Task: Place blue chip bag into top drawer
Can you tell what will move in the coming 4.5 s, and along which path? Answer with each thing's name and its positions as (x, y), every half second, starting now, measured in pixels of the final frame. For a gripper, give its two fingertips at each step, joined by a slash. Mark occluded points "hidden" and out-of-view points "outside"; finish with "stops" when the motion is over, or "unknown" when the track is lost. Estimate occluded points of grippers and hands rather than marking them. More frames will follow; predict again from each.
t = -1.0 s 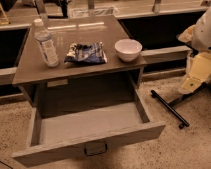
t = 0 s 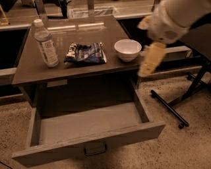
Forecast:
blue chip bag: (86, 54) (86, 54) (86, 54) (86, 54) (86, 54) (84, 55) (86, 67) (87, 83) (87, 100) (83, 96)
robot gripper with yellow fingers: (142, 75)/(145, 55) (111, 68)/(112, 51) (88, 70)/(88, 53) (83, 67)/(83, 52) (81, 64)/(82, 52) (81, 63)/(82, 56) (81, 72)/(83, 67) (83, 88)/(84, 83) (82, 106)/(83, 100) (79, 102)/(80, 97)

